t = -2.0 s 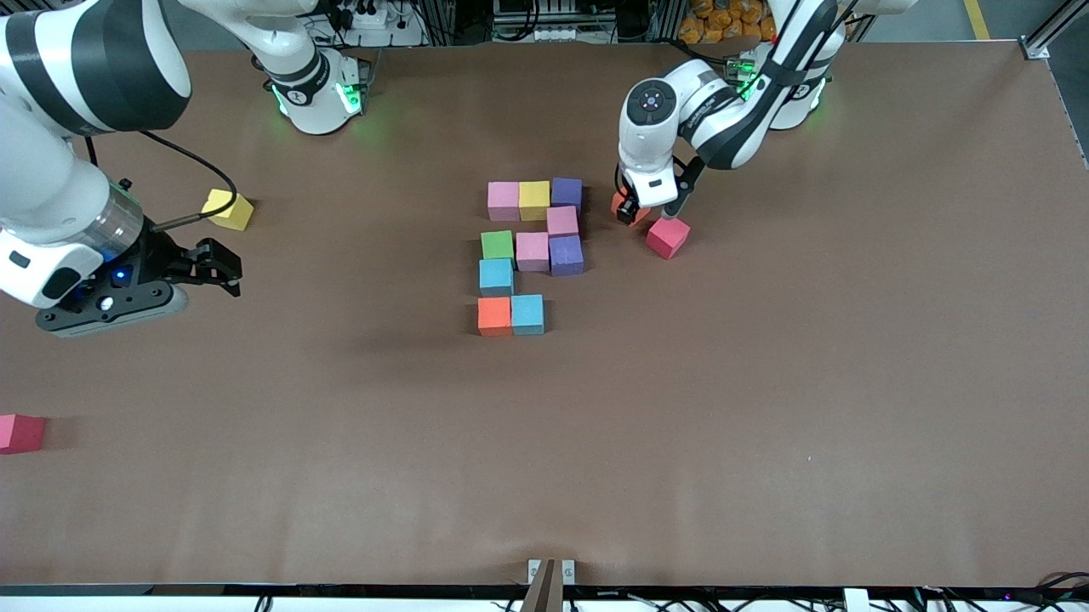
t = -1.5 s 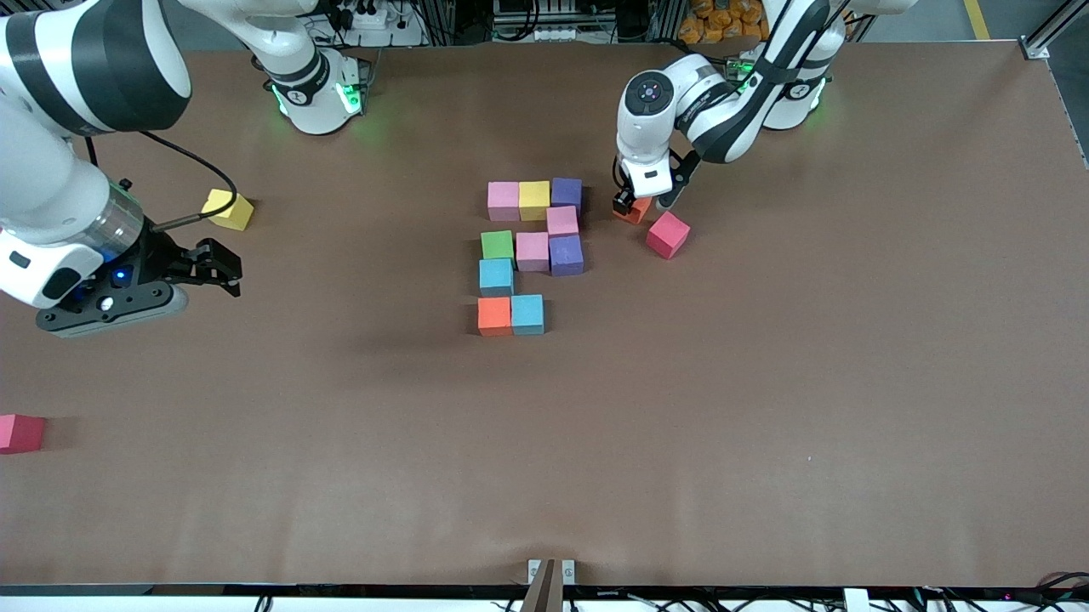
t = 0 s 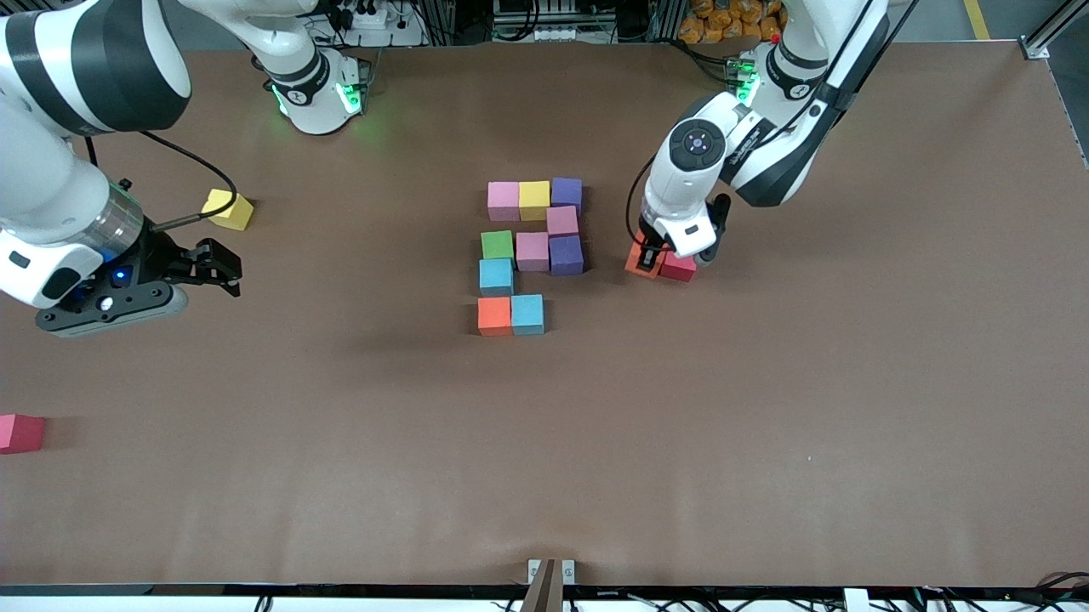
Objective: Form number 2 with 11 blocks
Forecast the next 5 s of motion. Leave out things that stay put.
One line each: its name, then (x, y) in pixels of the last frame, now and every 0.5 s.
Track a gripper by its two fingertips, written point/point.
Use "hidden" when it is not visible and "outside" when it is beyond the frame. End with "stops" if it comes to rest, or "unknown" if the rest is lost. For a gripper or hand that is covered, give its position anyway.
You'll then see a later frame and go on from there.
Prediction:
orange block: (645, 258) (617, 293) (590, 314) (575, 318) (571, 317) (567, 317) stops
robot's left gripper: (643, 265)/(650, 240) (615, 300)/(618, 274) (590, 329)/(590, 303) (572, 330)/(572, 304) (569, 328)/(569, 303) (565, 327)/(565, 302) stops
robot's right gripper: (166, 308)/(234, 292) (166, 308)/(234, 292) (160, 309)/(230, 293) (152, 309)/(223, 293) stops

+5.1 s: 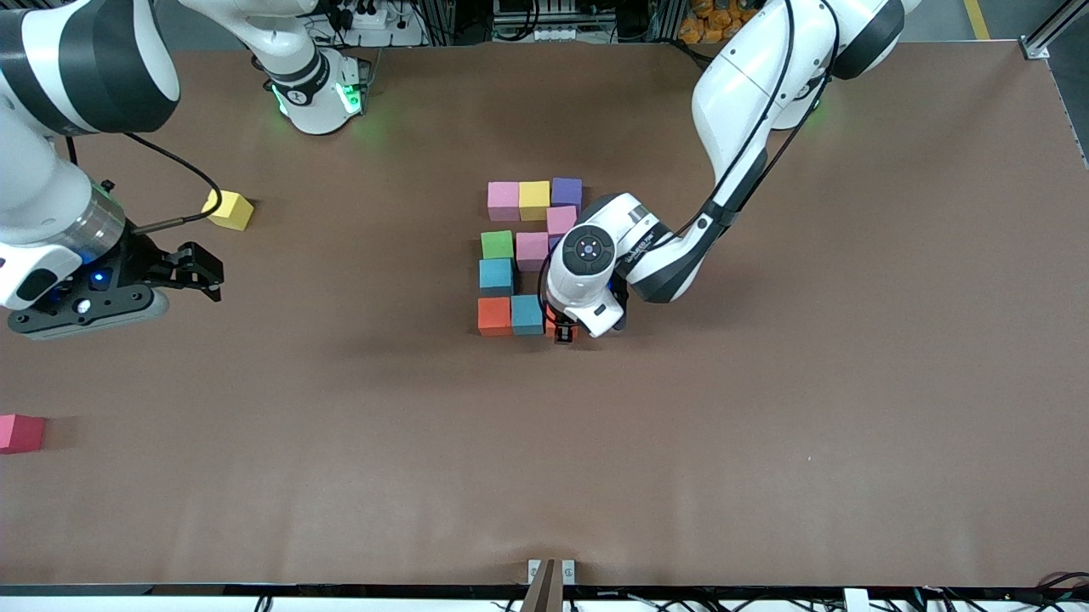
robot's left gripper: (559, 334)/(560, 301) (559, 335)/(560, 302) (560, 334)/(561, 301) (561, 331)/(562, 297) (567, 332)/(569, 297) (632, 366)/(634, 328) (729, 394)/(733, 352) (809, 367)/(827, 326) (818, 286)/(858, 258) (887, 242)/(936, 229) (913, 213)/(971, 207)
robot's right gripper: (143, 311)/(215, 296) (145, 312)/(216, 297) (149, 313)/(220, 298) (149, 314)/(220, 298) (149, 314)/(220, 298) (148, 314)/(219, 299) (148, 314)/(219, 299) (148, 314)/(219, 299) (132, 314)/(204, 300) (114, 299)/(189, 286) (43, 297)/(122, 290)

